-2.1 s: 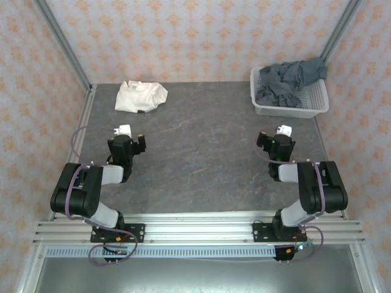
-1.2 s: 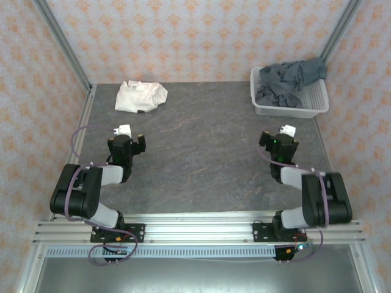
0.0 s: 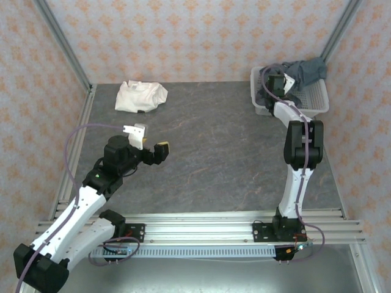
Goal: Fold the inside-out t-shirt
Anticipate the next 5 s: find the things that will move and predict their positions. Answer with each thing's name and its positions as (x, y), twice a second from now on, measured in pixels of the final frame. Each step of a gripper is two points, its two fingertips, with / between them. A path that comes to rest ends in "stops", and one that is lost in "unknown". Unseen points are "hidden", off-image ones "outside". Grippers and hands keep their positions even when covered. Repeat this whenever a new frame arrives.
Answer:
grey t-shirt: (287, 81) (288, 81) (288, 81) (276, 71) (260, 54) (178, 139) (183, 147) (188, 155) (192, 164) (192, 160) (197, 160)
white plastic basket: (290, 92) (290, 92) (290, 92) (279, 93) stops
robot's left gripper: (146, 137)/(166, 143) (150, 140)/(169, 146) (152, 139)/(172, 144) (151, 138)/(171, 143) (141, 130)/(162, 134) (116, 133)/(140, 128) (123, 155)/(143, 150) (138, 186)/(145, 181) (148, 139)/(148, 139) (157, 129)/(157, 129) (128, 121)/(148, 123)
robot's right gripper: (269, 89)/(283, 98) (266, 84)/(280, 92) (271, 87)/(271, 87) (253, 49)/(253, 49) outside (193, 77)/(193, 77) (240, 127)/(258, 135) (187, 137)/(204, 136) (170, 164)/(184, 153) (153, 149)/(155, 148) (201, 96)/(201, 96)

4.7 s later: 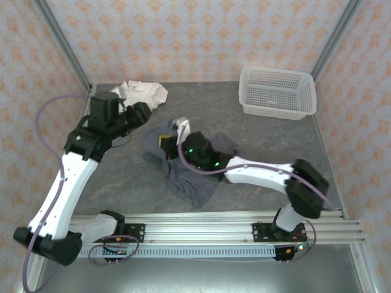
grey t-shirt: (192, 159) (201, 160) (210, 162) (214, 162) (209, 135) (200, 114) (192, 132) (203, 163) (206, 163) (206, 162) (204, 156)
robot's left gripper: (140, 115)/(149, 109) (145, 137)/(165, 142) (173, 147)/(188, 150) (185, 144)/(192, 145) (163, 93)/(163, 93) (112, 75)/(112, 75) (127, 35)/(127, 35) (155, 75)/(169, 77) (164, 114)/(164, 114) (178, 128)/(178, 128) (180, 110)/(180, 110)
robot's right gripper: (160, 137)/(161, 137) (224, 103)/(224, 103) (245, 130)/(246, 130) (245, 131)/(245, 131) (263, 104)/(263, 105) (268, 101)/(268, 101) (272, 80)/(272, 80) (243, 101)/(250, 115) (241, 133)/(247, 138) (231, 159)/(231, 159) (222, 146)/(222, 146)

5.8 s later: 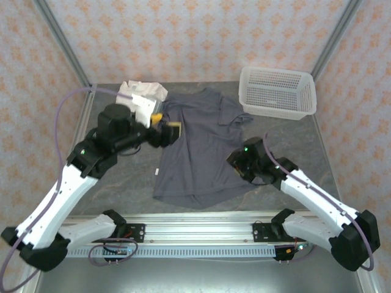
robot's left gripper: (164, 115)/(181, 125) (158, 156)/(169, 180) (157, 161)/(166, 185) (159, 162)/(169, 185) (189, 165)/(203, 183) (192, 162)/(192, 162) (193, 155)/(193, 156) (196, 143)/(196, 144) (212, 127)/(212, 128) (216, 128)/(216, 128) (222, 112)/(222, 112)
robot's right gripper: (230, 160)/(236, 167) (218, 178)/(224, 187) (218, 181)/(222, 188) (218, 181)/(218, 181) (216, 152)/(216, 152) (229, 148)/(231, 152) (204, 177)/(210, 175) (202, 157)/(202, 157) (215, 141)/(215, 141) (208, 134)/(208, 134) (203, 136)/(203, 136)

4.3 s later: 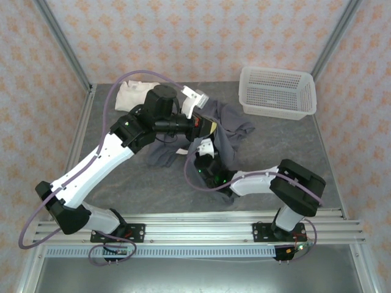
grey t-shirt: (205, 146) (204, 153) (199, 154) (212, 146) (212, 151) (210, 153) (211, 151) (212, 147) (217, 142) (221, 135) (232, 126)
robot's left gripper: (215, 125)/(215, 125) (215, 119)/(215, 120) (236, 99)/(236, 99) (250, 100)/(250, 100) (239, 120)/(239, 121) (225, 107)/(225, 107) (170, 97)/(171, 97) (160, 138)/(161, 138) (144, 119)/(162, 116) (216, 133)/(226, 148) (237, 149)/(239, 151)
robot's right gripper: (202, 147)/(202, 147) (216, 128)/(216, 128) (194, 147)/(194, 147) (194, 144)/(196, 144) (193, 154)/(213, 153) (203, 152)/(204, 152) (203, 156)/(203, 156) (224, 126)/(224, 126) (227, 105)/(227, 105) (232, 101)/(232, 101) (238, 94)/(238, 94)

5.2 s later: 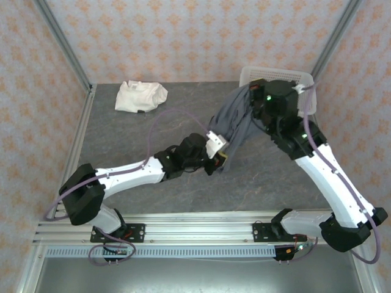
grey t-shirt: (238, 122) (222, 136) (206, 150) (200, 158) (200, 160) (193, 157) (192, 159) (192, 158) (194, 156) (192, 154) (192, 160)
robot's left gripper: (226, 157)/(226, 157) (178, 149)/(193, 155) (154, 95)/(176, 96) (164, 137)/(183, 138) (182, 158)/(190, 159) (159, 153)/(168, 151) (180, 146)/(195, 146) (185, 140)/(185, 140) (184, 139)/(184, 139) (158, 134)/(162, 134) (154, 142)/(167, 142)
robot's right gripper: (255, 82)/(255, 82) (270, 54)/(270, 54) (198, 124)/(198, 124) (226, 131)/(241, 138) (207, 141)/(210, 142) (208, 133)/(208, 133) (199, 129)/(199, 129) (205, 127)/(209, 131) (192, 153)/(204, 153) (186, 145)/(186, 145) (202, 132)/(202, 132)

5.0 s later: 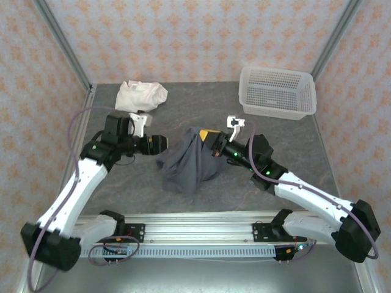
robot's left gripper: (154, 141)/(167, 142) (175, 154)/(184, 159) (181, 148)/(181, 148) (182, 150)/(182, 150) (182, 152)/(182, 152) (173, 148)/(180, 150) (153, 148)/(170, 148) (171, 146)/(186, 158) (179, 151)/(179, 151) (187, 125)/(187, 125) (189, 130)/(189, 130)
robot's right gripper: (202, 132)/(202, 132) (199, 132)/(199, 132) (217, 130)/(217, 130) (209, 147)/(218, 155) (187, 142)/(192, 159) (192, 146)/(192, 146) (199, 147)/(199, 147) (198, 150)/(198, 150) (206, 148)/(206, 148) (218, 155)/(224, 157) (184, 150)/(195, 149)

